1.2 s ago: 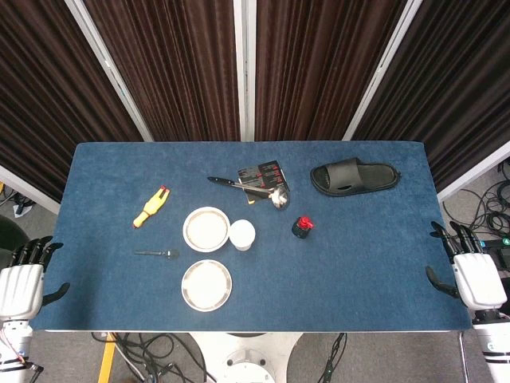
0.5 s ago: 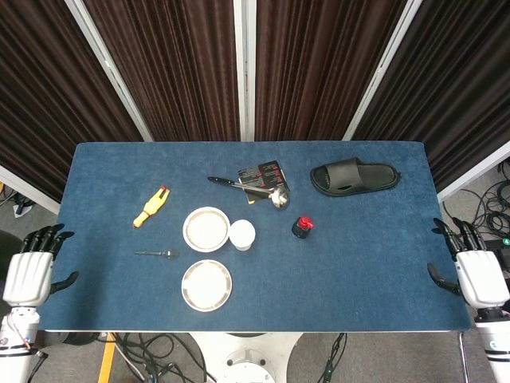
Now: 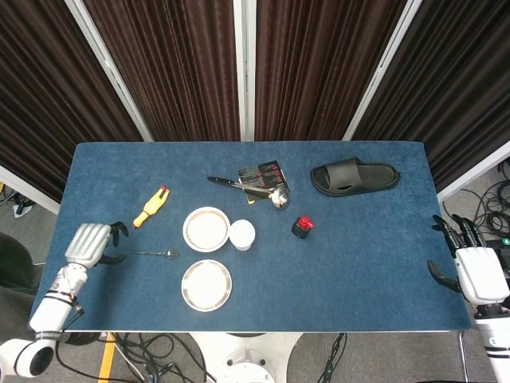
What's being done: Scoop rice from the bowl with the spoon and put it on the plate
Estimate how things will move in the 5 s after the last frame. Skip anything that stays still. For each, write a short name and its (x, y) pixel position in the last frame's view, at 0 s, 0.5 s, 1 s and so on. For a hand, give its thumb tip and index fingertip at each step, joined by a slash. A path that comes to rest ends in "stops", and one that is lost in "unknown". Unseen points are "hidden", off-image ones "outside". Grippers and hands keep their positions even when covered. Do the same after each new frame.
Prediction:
clear plastic spoon: (159, 254) (159, 254) (159, 254) (159, 253) (160, 247) (169, 226) (185, 220) (190, 223) (195, 225) (196, 222) (201, 219)
left robot hand: (125, 257)/(127, 235) (142, 257)/(145, 244) (146, 257)/(148, 249) (146, 256)/(149, 248) (147, 249)/(150, 241) (153, 227)/(158, 218) (171, 218)/(176, 211) (180, 223)/(185, 216) (182, 225)/(186, 218) (181, 224)/(184, 216) (186, 221)/(189, 213)
right robot hand: (429, 261)/(432, 227) (428, 261)/(431, 228) (427, 262)/(430, 229) (429, 262)/(432, 230) (431, 261)/(434, 229) (432, 259)/(435, 225) (434, 259)/(437, 225) (437, 260)/(440, 227) (437, 261)/(441, 227) (438, 259)/(441, 226) (440, 255)/(443, 221)

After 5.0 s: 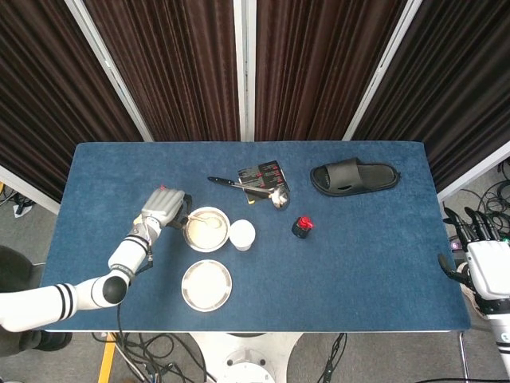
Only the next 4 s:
clear plastic spoon: (201, 219) (224, 221) (228, 222) (229, 224) (229, 223) (227, 228) (209, 256) (200, 280) (202, 293)
left robot hand: (186, 221)/(189, 213) (209, 219)/(212, 211) (218, 221)/(224, 207) (223, 222)/(230, 204) (224, 221)/(230, 203) (215, 225)/(221, 208) (198, 252)/(206, 238) (187, 270)/(200, 250) (182, 272)/(200, 242)

